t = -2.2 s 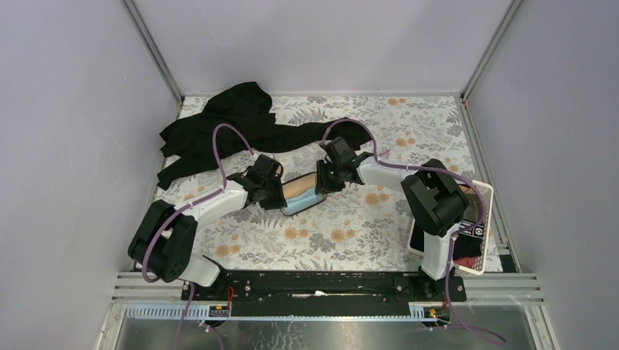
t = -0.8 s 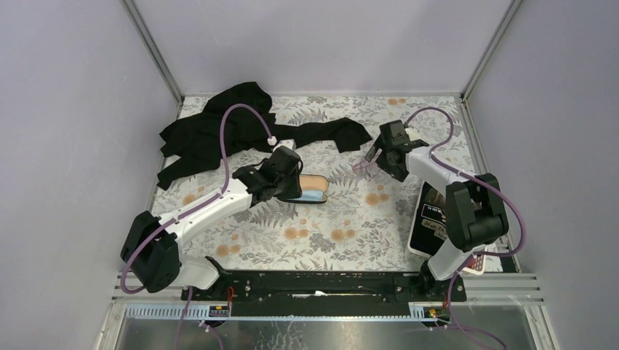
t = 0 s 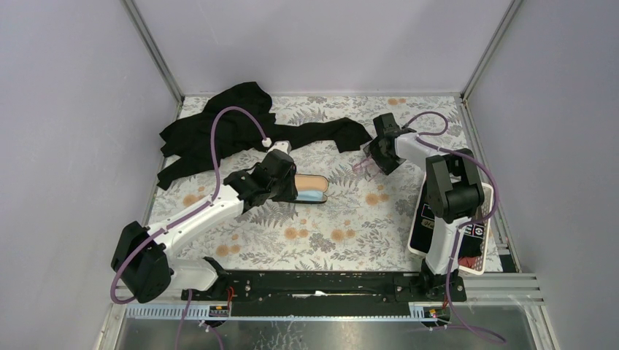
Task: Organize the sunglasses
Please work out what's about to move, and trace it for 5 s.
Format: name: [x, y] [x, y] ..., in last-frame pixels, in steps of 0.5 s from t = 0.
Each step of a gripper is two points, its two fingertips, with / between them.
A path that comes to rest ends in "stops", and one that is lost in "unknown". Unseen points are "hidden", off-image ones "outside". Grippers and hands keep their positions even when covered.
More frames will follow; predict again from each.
black glasses case: [304, 189] [304, 189] [304, 189] [304, 191] [307, 199] stops
pink sunglasses with purple lenses: [368, 165] [368, 166] [368, 175] [376, 195] [381, 204] [382, 205] [380, 202] [377, 201] [364, 193] [318, 195] [316, 199]
robot's left gripper: [291, 194]/[297, 193] [292, 195]/[298, 195] [287, 177]/[293, 176] [286, 172]/[291, 171] [286, 196]/[291, 194] [285, 196]/[291, 195] [284, 196]/[290, 194] [283, 199]/[289, 198] stops
robot's right gripper: [369, 157]/[382, 171] [368, 160]/[376, 167] [363, 166]/[369, 170] [375, 193]/[382, 195] [377, 200]/[388, 203] [377, 200]/[388, 202] [375, 198]/[384, 200] [376, 195]/[380, 197] [361, 188]/[366, 189] [314, 193]/[318, 193] [310, 197]/[314, 197]

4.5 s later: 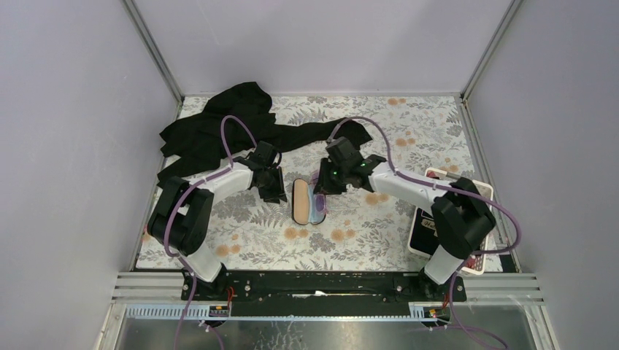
robot's left gripper: [281, 201]/[287, 200] [280, 200]/[286, 199] [280, 201]/[286, 199] [280, 201]/[286, 199] [280, 201]/[286, 199] [280, 196]/[286, 195] [287, 195]/[291, 194] [291, 195]/[293, 194] [292, 195]/[293, 195] [294, 195]/[295, 194] [298, 193]/[300, 193]
robot's right gripper: [316, 192]/[320, 192] [309, 197]/[314, 197] [313, 198]/[318, 199] [311, 198]/[322, 199] [311, 194]/[324, 196] [324, 191]/[329, 192] [328, 194]/[332, 196] [324, 192]/[328, 193] [325, 193]/[327, 195] [329, 195]/[335, 197] [334, 195]/[339, 197]

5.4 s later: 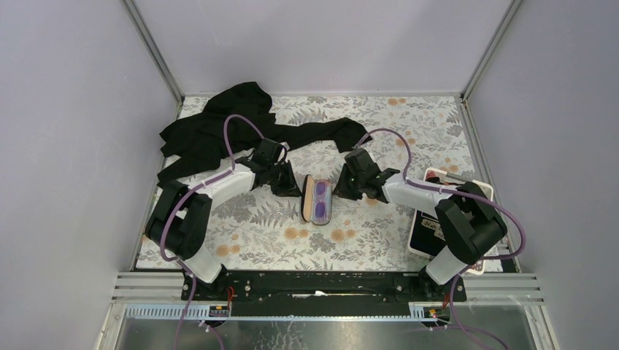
robot's left gripper: [300, 194]/[301, 194] [303, 193]/[304, 193] [308, 193]/[309, 193] [310, 189]/[311, 189] [314, 186]/[315, 186] [325, 190]/[325, 190] [326, 190]/[326, 190] [324, 197]/[324, 197] [318, 189]/[320, 189] [309, 195]/[324, 192] [310, 202]/[332, 204]
robot's right gripper: [334, 193]/[338, 194] [332, 200]/[336, 202] [332, 202]/[332, 202] [331, 202]/[331, 202] [330, 202]/[330, 202] [331, 202]/[331, 202] [331, 202]/[331, 202] [329, 202]/[329, 202] [331, 198]/[331, 198] [329, 194]/[334, 195] [351, 180]/[371, 187]

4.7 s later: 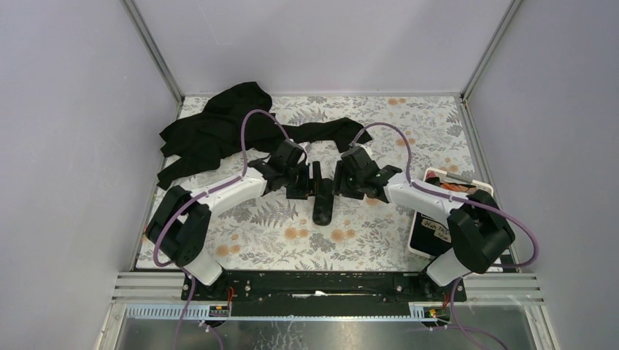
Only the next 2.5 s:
black glasses case: [324, 202] [324, 202] [331, 192] [326, 173] stops
robot's left gripper: [308, 198]/[327, 196] [312, 207]/[333, 209] [320, 199]/[336, 201] [311, 173]/[331, 174] [267, 127]/[296, 127] unknown
robot's right gripper: [331, 191]/[345, 193] [352, 178]/[373, 185] [351, 180]/[372, 187] [364, 179]/[388, 188] [415, 141]/[442, 156] unknown

